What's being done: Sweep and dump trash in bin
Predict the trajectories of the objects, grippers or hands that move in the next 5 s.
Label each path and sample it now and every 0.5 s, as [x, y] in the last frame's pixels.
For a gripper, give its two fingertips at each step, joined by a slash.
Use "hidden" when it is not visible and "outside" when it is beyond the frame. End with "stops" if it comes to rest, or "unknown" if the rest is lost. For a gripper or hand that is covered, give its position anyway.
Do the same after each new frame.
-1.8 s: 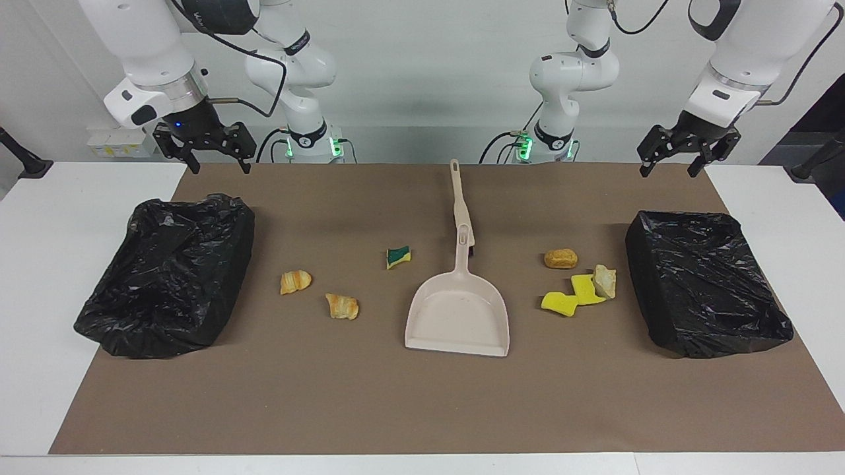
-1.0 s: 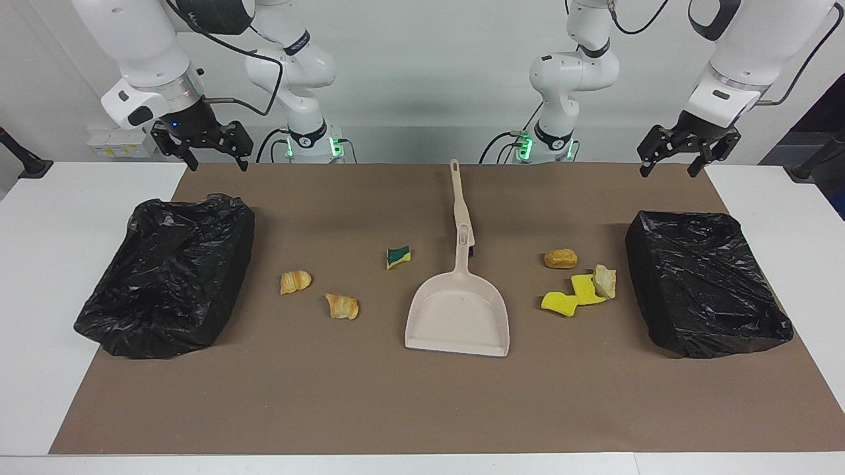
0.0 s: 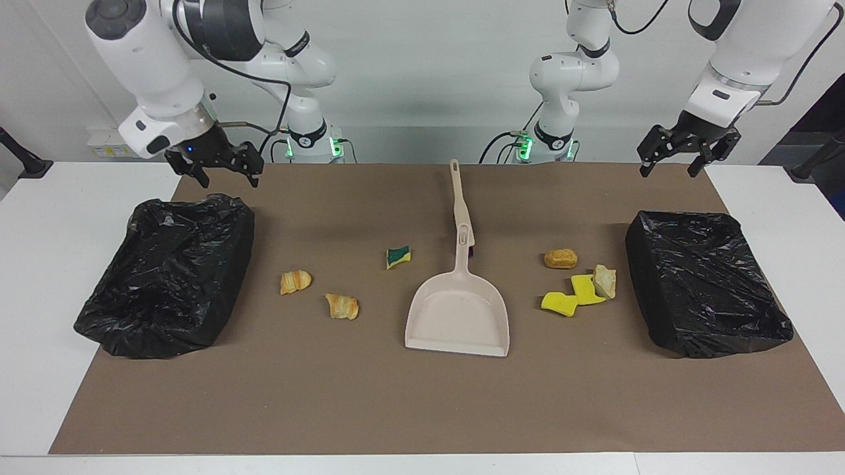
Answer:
beige dustpan: [458, 303] [458, 303] [458, 303] [458, 303] [458, 303] [458, 303] [451, 308] [449, 314] [434, 323] [409, 325] [394, 303]
robot's left gripper: [646, 173]/[691, 173] [646, 173]/[691, 173] [646, 173]/[691, 173] [646, 173]/[691, 173] [646, 173]/[691, 173] [646, 173]/[691, 173] [646, 173]/[691, 173] [646, 173]/[691, 173] [646, 173]/[691, 173] [640, 174]/[684, 173] [552, 190]/[594, 190]
robot's right gripper: [207, 183]/[253, 182] [245, 227]/[290, 224] [295, 257]/[338, 255] [376, 266]/[415, 268] [430, 257]/[466, 262] [448, 259]/[473, 261] [451, 263]/[463, 264] [447, 266]/[460, 267] [409, 275]/[422, 273] [366, 284]/[378, 278] [343, 274]/[351, 264]

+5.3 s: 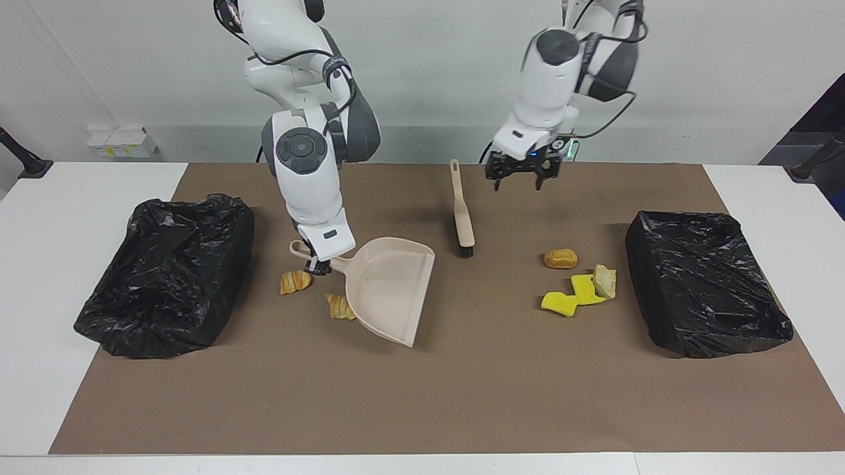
beige dustpan: [380, 286] [374, 276] [376, 272] [371, 271] [383, 264] [419, 257] [429, 257] stops
beige hand brush with black bristles: [462, 212] [462, 212] [462, 212] [457, 214] [490, 213] [569, 215] [627, 228] [600, 250] [559, 251] [578, 252] [568, 255]
golden brown bread roll: [560, 259] [560, 259] [560, 259] [560, 259] [560, 259] [560, 259] [560, 259] [560, 259] [536, 254] [524, 252] [516, 248]
pale bread chunk: [605, 281] [605, 281] [605, 281] [605, 281] [605, 281] [605, 281] [605, 281] [591, 285] [564, 285] [552, 285] [532, 282]
yellow sponge piece: [558, 303] [558, 303] [558, 303] [558, 303] [558, 303] [558, 303] [558, 303] [545, 305] [507, 306] [491, 306] [483, 310]
L-shaped yellow sponge piece: [586, 290] [586, 290] [586, 290] [586, 290] [586, 290] [586, 290] [586, 290] [573, 293] [534, 292] [518, 290] [506, 290]
robot's left gripper: [500, 189]/[538, 188] [446, 191]/[478, 191] [442, 188]/[470, 189] [450, 189]/[459, 189] [481, 182]/[490, 182] [557, 184]/[567, 184] [603, 203]/[612, 201] [589, 224]/[599, 223] [539, 220]/[548, 221] [558, 213]/[567, 213] [567, 236]/[576, 236]
robot's right gripper: [328, 271]/[333, 260] [323, 267]/[326, 255] [328, 264]/[331, 252] [323, 265]/[326, 253] [338, 261]/[339, 249] [379, 256]/[379, 245] [389, 254]/[389, 244] stops

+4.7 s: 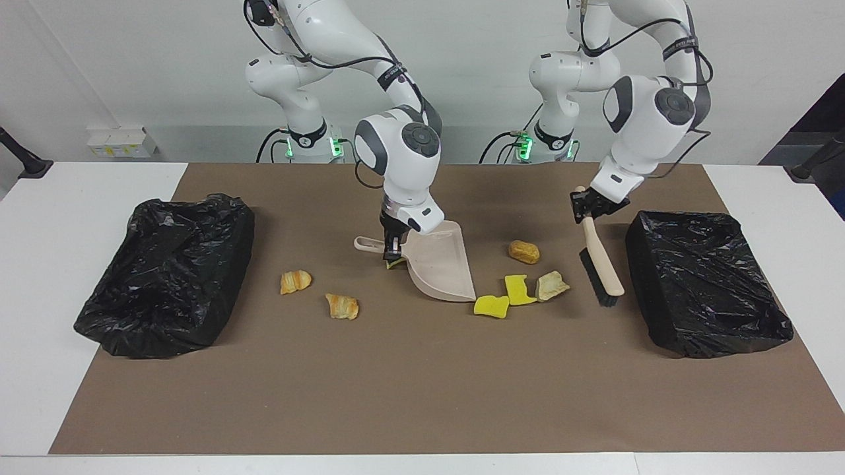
beige dustpan: [429, 260] [429, 260] [429, 260] [429, 260] [429, 260] [429, 260] [429, 260] [428, 261] [422, 264] [419, 269] [400, 272]
beige hand brush with black bristles: [597, 255] [552, 255] [507, 250] [479, 232] [513, 216] [515, 209] [503, 217] [488, 229] [479, 242] [488, 251] [513, 264]
golden brown bread roll: [524, 252] [511, 245] [499, 238] [491, 231] [491, 231] [491, 231] [484, 233] [468, 238] [453, 245] [450, 250] [431, 251]
pale bread chunk: [552, 285] [521, 280] [486, 270] [447, 251] [448, 252] [448, 252] [448, 252] [443, 251] [434, 252] [430, 257] [410, 261]
yellow sponge piece: [491, 306] [478, 313] [467, 318] [467, 318] [467, 318] [467, 318] [467, 318] [467, 318] [465, 324] [463, 331] [463, 332]
L-shaped yellow sponge piece: [519, 290] [498, 290] [473, 286] [443, 275] [442, 276] [442, 276] [442, 276] [442, 276] [436, 280] [432, 286] [412, 290]
robot's left gripper: [577, 221]/[587, 221] [546, 235]/[555, 235] [497, 221]/[506, 222] [469, 206]/[478, 208] [489, 185]/[497, 182] [489, 184]/[495, 180] [480, 195]/[487, 192] [462, 206]/[470, 204] [453, 217]/[461, 215] [464, 226]/[472, 224] [488, 226]/[497, 225]
robot's right gripper: [387, 260]/[387, 249] [387, 260]/[387, 249] [387, 260]/[387, 249] [387, 260]/[387, 249] [387, 260]/[387, 249] [387, 260]/[386, 249] [387, 260]/[386, 250] [386, 260]/[386, 250] [381, 262]/[381, 252] [377, 268]/[379, 258] [359, 273]/[360, 262]

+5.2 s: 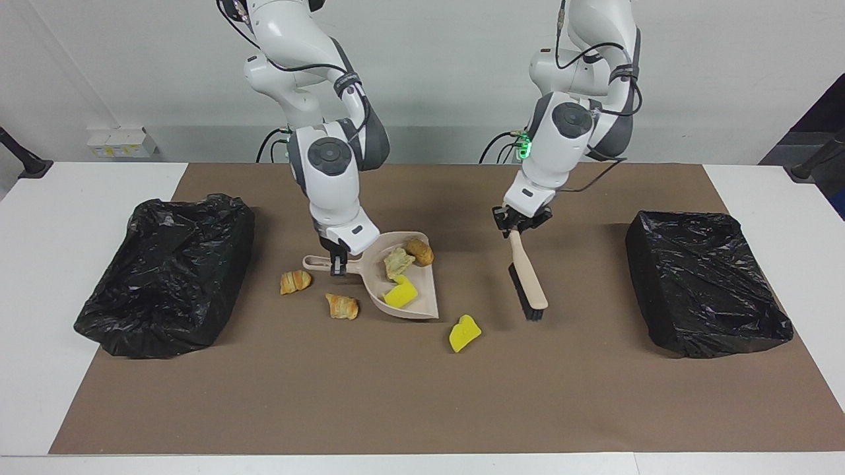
beige dustpan: [388, 273] [375, 278] [386, 290] [400, 295] [412, 297] [408, 294] [385, 292] [315, 279] [220, 258] [139, 239] [111, 231]
beige hand brush with black bristles: [526, 270] [532, 304] [515, 314] [488, 306] [473, 287] [483, 273] [531, 254] [533, 229] [492, 220] [465, 214] [465, 214]
golden brown bread roll: [419, 251] [407, 256] [415, 268] [431, 271] [445, 273] [440, 269] [422, 265] [354, 252] [264, 234] [189, 217] [186, 219]
pale bread chunk: [397, 263] [386, 266] [396, 278] [411, 281] [423, 283] [416, 280] [395, 277] [326, 264] [234, 243] [157, 224] [135, 222]
yellow sponge piece: [463, 332] [463, 332] [463, 332] [457, 326] [443, 311] [441, 305] [421, 302] [349, 290] [253, 269] [174, 251] [155, 252]
L-shaped yellow sponge piece: [400, 292] [387, 297] [398, 310] [410, 313] [418, 315] [412, 310] [389, 311] [313, 298] [215, 276] [135, 257] [112, 252]
robot's left gripper: [506, 236]/[515, 236] [523, 264]/[534, 265] [513, 275]/[524, 277] [490, 273]/[500, 276] [480, 250]/[489, 254] [483, 240]/[493, 243] [527, 216]/[538, 217] [514, 184]/[525, 183] [466, 183]/[476, 183] [457, 188]/[466, 188] [454, 188]/[462, 187]
robot's right gripper: [342, 277]/[342, 266] [327, 279]/[328, 267] [341, 293]/[341, 282] [356, 290]/[358, 279] [368, 294]/[370, 282] [361, 297]/[363, 285] [339, 298]/[341, 287] [260, 288]/[265, 276] [149, 258]/[156, 246] [72, 228]/[79, 216] [32, 211]/[40, 199]

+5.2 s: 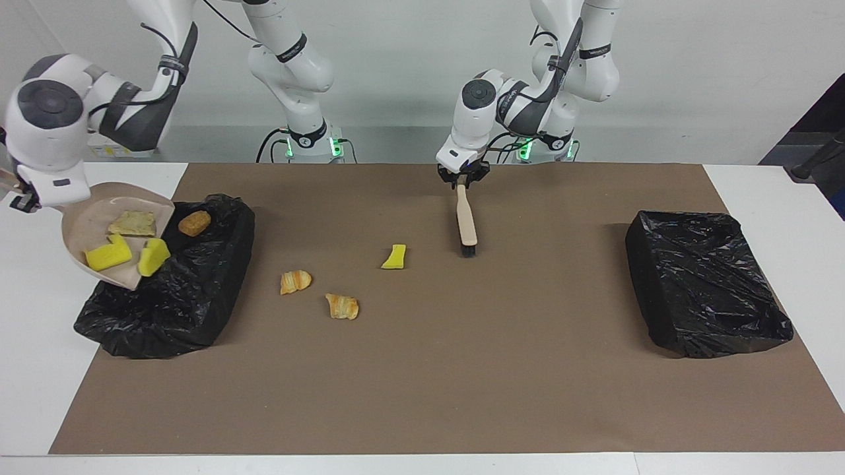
beige dustpan: [106, 230] [97, 217] [93, 205] [130, 205] [215, 217] [297, 252] [359, 287] [399, 311] [435, 327] [449, 333] [450, 334]
pale bread chunk: [133, 224] [158, 232] [156, 237] hidden [153, 237] stops
L-shaped yellow sponge piece: [108, 252] [125, 251] [133, 274] [139, 297] stops
robot's left gripper: [452, 188]/[465, 188] [458, 197]/[489, 193] [515, 207]/[549, 203] [589, 209]/[626, 208] [628, 191]/[671, 189] [649, 182]/[695, 181] [652, 185]/[698, 183] [652, 184]/[698, 183] [655, 174]/[701, 174] stops
robot's right gripper: [35, 205]/[44, 193] [26, 187]/[35, 176] [32, 168]/[40, 156] [59, 169]/[67, 157] [154, 197]/[162, 186] [256, 224]/[263, 214] [318, 252]/[328, 245] [380, 261]/[393, 259] [430, 279]/[443, 279] [446, 286]/[461, 287] [430, 277]/[469, 279]

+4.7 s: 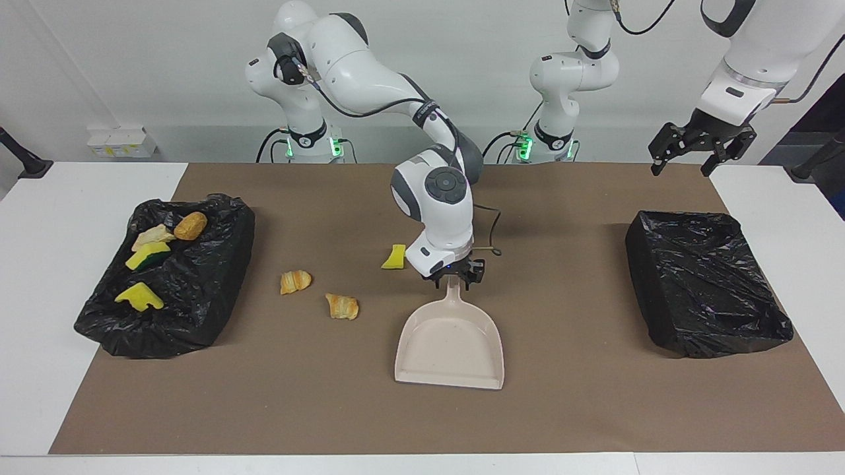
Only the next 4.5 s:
beige dustpan: [450, 334] [450, 334] [450, 334] [450, 334] [450, 334] [450, 334] [450, 334] [448, 337] [471, 306] [491, 270]
beige hand brush with black bristles: hidden hidden [462, 211] [462, 211] [459, 211] [452, 209] [419, 212] [365, 232] [325, 248] [293, 262]
robot's left gripper: [657, 172]/[704, 172] [659, 176]/[706, 176] [640, 229]/[685, 228] [563, 268]/[607, 267] [479, 276]/[519, 277] [447, 277]/[485, 280] [435, 276]/[471, 280] [448, 280]/[460, 282] [497, 263]/[509, 268] [539, 224]/[547, 233]
robot's right gripper: [440, 287]/[465, 288] [435, 263]/[473, 265] [452, 212]/[486, 212] [447, 191]/[477, 191] [451, 189]/[470, 190] [452, 188]/[461, 189] [425, 181]/[434, 183] [375, 199]/[385, 200] [311, 223]/[321, 224] [299, 227]/[309, 228]

